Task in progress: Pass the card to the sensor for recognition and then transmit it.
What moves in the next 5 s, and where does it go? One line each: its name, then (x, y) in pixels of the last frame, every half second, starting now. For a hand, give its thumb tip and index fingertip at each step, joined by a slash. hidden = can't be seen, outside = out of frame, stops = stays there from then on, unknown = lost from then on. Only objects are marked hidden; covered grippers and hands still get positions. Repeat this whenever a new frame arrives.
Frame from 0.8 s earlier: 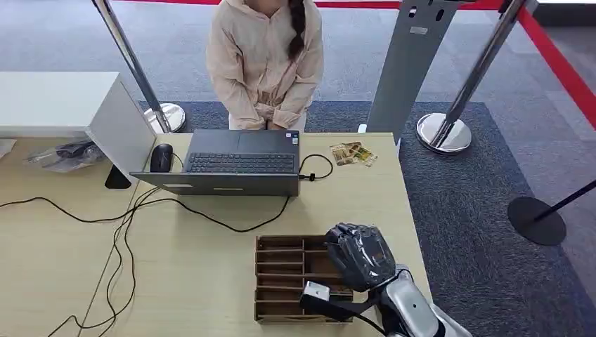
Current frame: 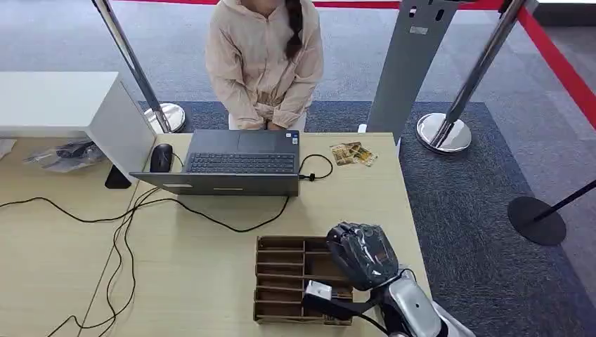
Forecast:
small brown printed card: hidden hidden hidden hidden hidden (382, 117) (368, 106) hidden hidden hidden hidden
five-fingered robot hand: (332, 242)/(331, 235) (338, 227)/(333, 221) (346, 206)/(340, 200) (360, 172)/(355, 166) (379, 130)/(373, 122) (391, 87)/(385, 78) (363, 78)/(357, 71) (340, 89)/(334, 82) (324, 101)/(326, 89) (318, 111)/(335, 64) (345, 111)/(394, 26)
human hand on the left: (266, 125)/(264, 133) (267, 123)/(268, 131) (269, 119)/(273, 127) (265, 124)/(266, 132) (264, 126)/(263, 134) (264, 127)/(263, 135) (264, 127)/(263, 135) (264, 127)/(263, 135) (265, 125)/(262, 134) (232, 123)/(223, 131) (181, 135)/(165, 140)
human hand on the right: (269, 126)/(272, 133) (268, 124)/(268, 131) (289, 127)/(291, 135) (335, 146)/(344, 152) (349, 148)/(360, 156) (341, 140)/(353, 151) (339, 124)/(354, 132) (336, 108)/(354, 116) (331, 108)/(344, 119) (334, 118)/(345, 132) (337, 143)/(352, 149)

